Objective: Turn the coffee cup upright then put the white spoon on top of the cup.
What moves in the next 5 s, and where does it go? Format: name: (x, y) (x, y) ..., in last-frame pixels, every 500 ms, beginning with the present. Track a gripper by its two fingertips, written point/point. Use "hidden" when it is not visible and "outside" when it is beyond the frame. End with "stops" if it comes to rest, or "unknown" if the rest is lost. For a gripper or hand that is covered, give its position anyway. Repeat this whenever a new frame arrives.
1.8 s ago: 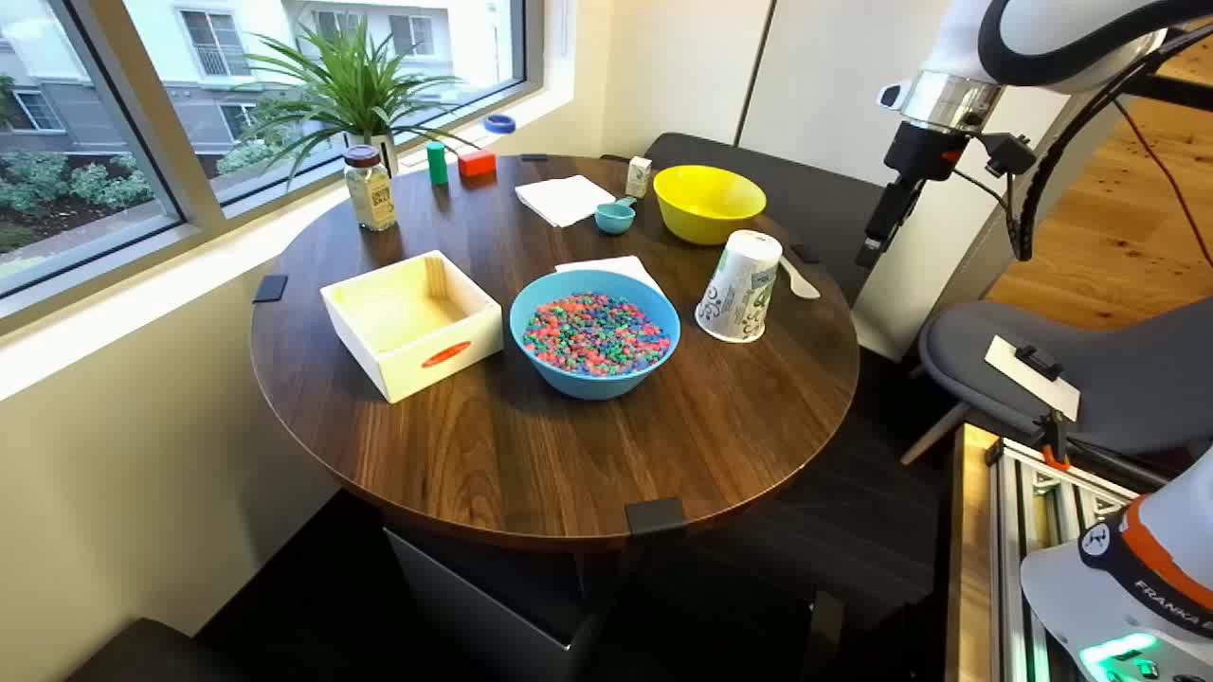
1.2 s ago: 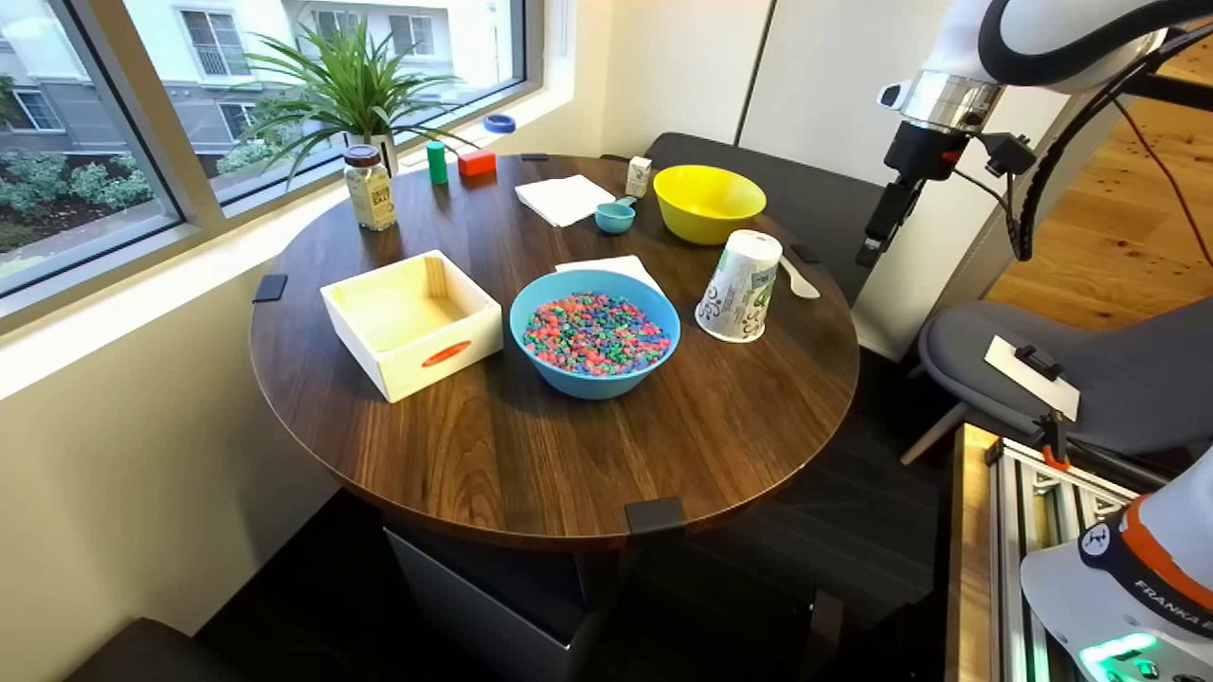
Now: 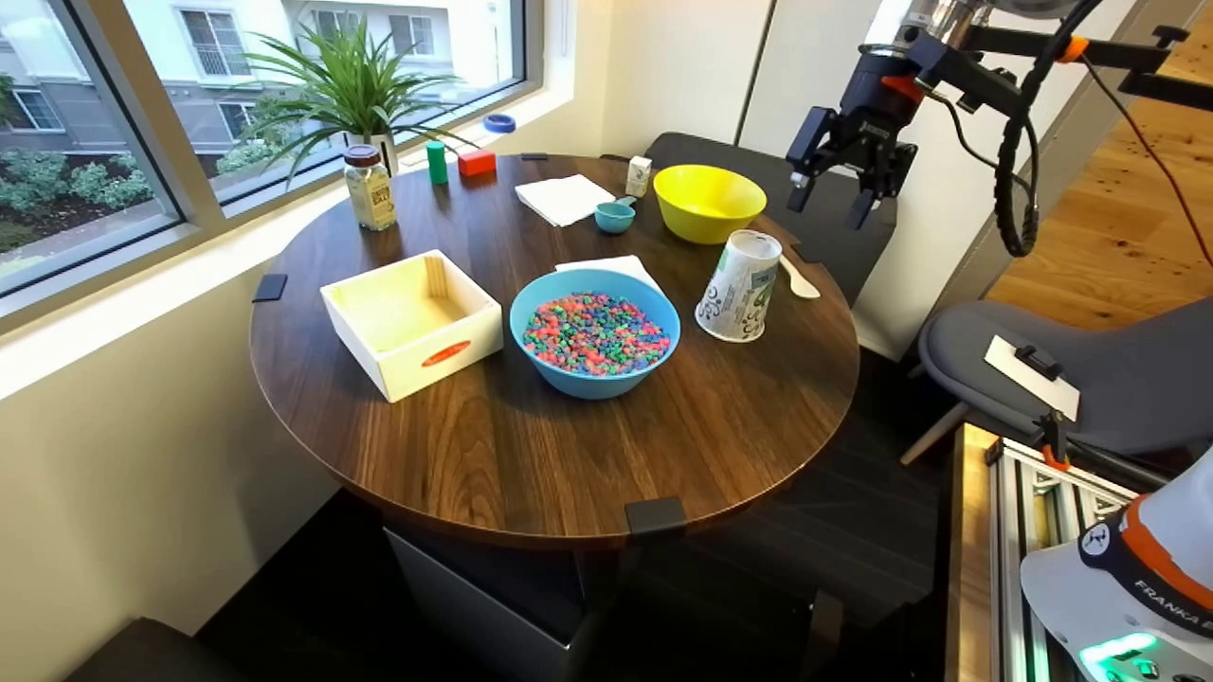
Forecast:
gripper: (850, 228)/(798, 215) (825, 233)/(762, 220) (790, 241)/(724, 230) (778, 246)/(713, 238) (771, 253)/(714, 249) (765, 254)/(720, 251) (759, 252)/(719, 249) (764, 243)/(723, 243) stops

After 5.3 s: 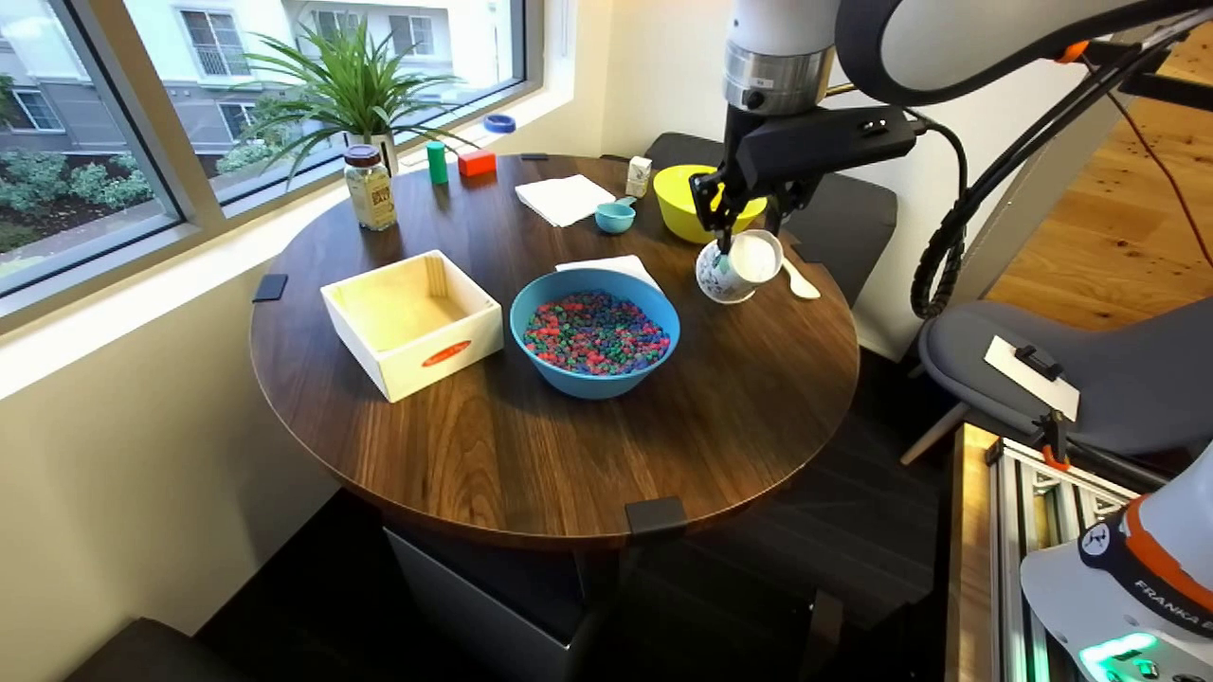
patterned paper coffee cup: (737, 267) (745, 296) (748, 295) (741, 294) (746, 295) (745, 296) (744, 296) (746, 298) (747, 295) (758, 275) (755, 257)
gripper: (767, 237)/(726, 247) (780, 231)/(712, 248) (781, 227)/(713, 243) (795, 221)/(728, 231) (813, 227)/(748, 225) (811, 248)/(748, 237) (804, 269)/(742, 256) (789, 287)/(751, 280) (768, 278)/(765, 278) (775, 253)/(772, 253) (783, 213)/(780, 214)

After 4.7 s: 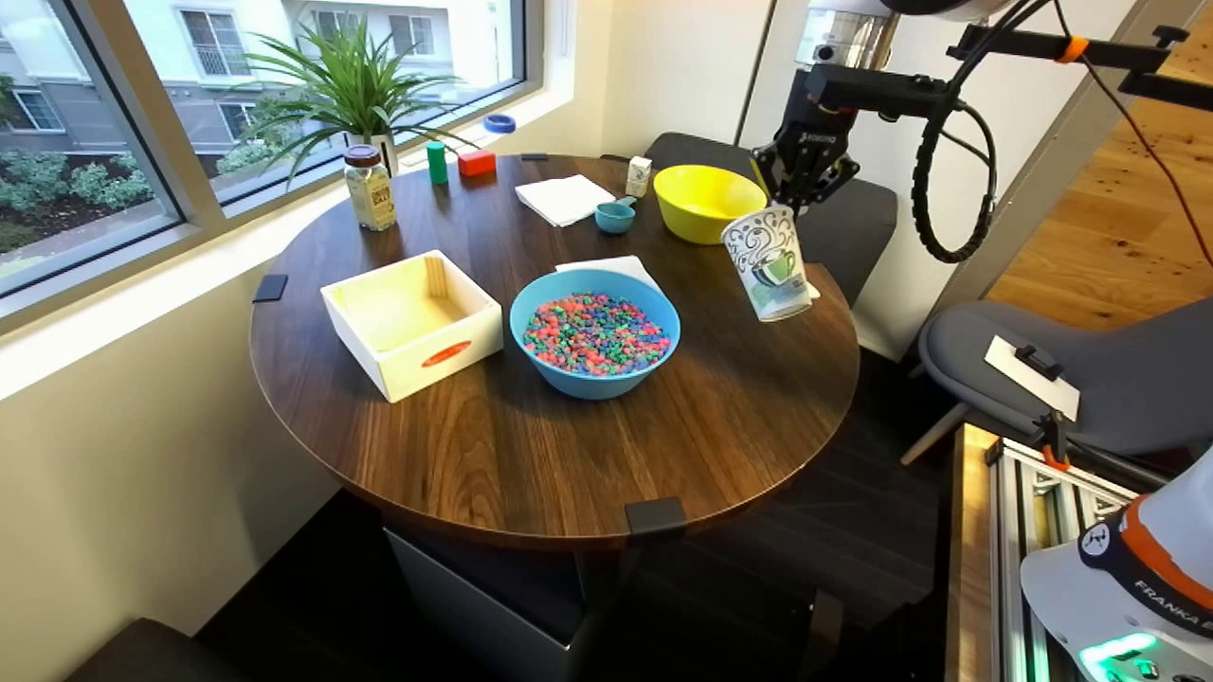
patterned paper coffee cup: (768, 263) (744, 252) (725, 250) (714, 252) (716, 257) (721, 263) stops
gripper: (784, 232)/(781, 232) (766, 204)/(764, 204) (743, 203)/(741, 203) (740, 210)/(737, 210) (736, 208)/(733, 208) (737, 217)/(735, 217) (750, 220)/(723, 219) (775, 212)/(714, 210) (801, 200)/(743, 193) (860, 208)/(799, 204) (862, 226)/(804, 227)

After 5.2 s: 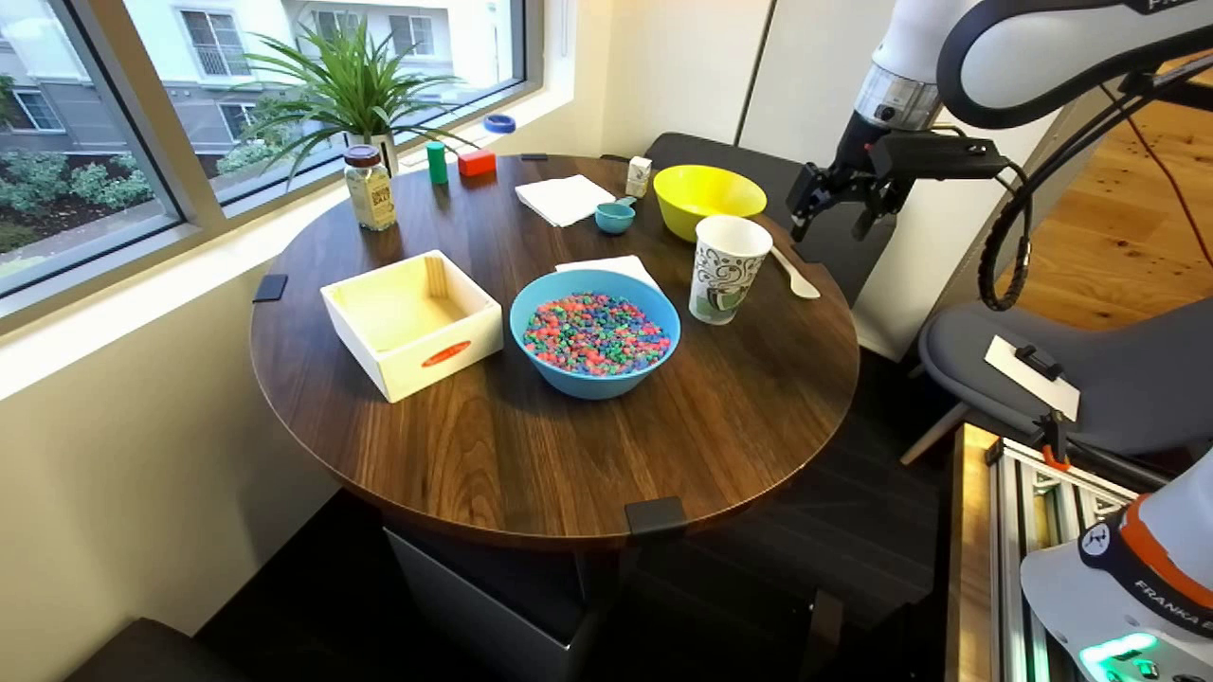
white plastic spoon: (796, 277) (796, 277) (796, 277) (794, 277) (789, 272) (788, 252) (805, 222) (802, 195) (774, 204) (748, 213) (745, 225)
gripper: (854, 237)/(798, 240) (832, 249)/(779, 253) (818, 260)/(766, 264) (801, 271)/(771, 273) (788, 273)/(779, 274) (787, 251)/(779, 252) (807, 220)/(798, 220) (802, 188)/(793, 188) (770, 190)/(760, 190) (748, 211)/(737, 211) (744, 225)/(733, 225)

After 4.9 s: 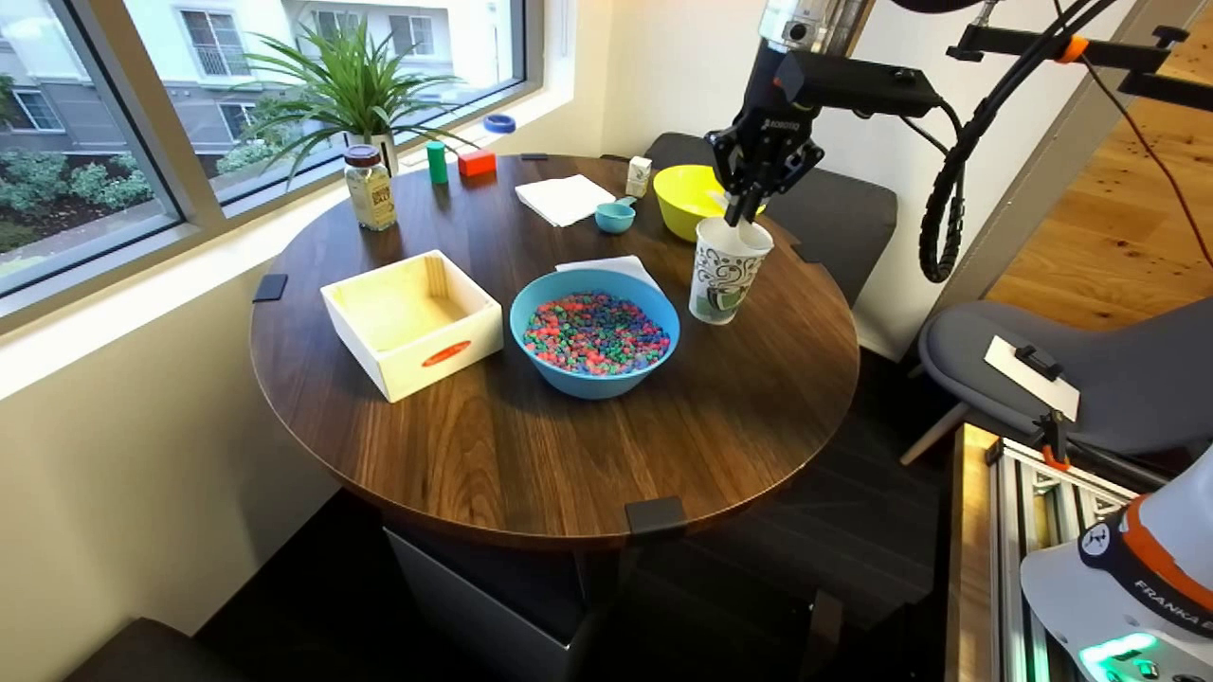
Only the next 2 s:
gripper: (743, 223)/(733, 223) (745, 231)/(734, 231) (750, 233)/(727, 233) (769, 215)/(710, 215) (797, 170)/(726, 169)

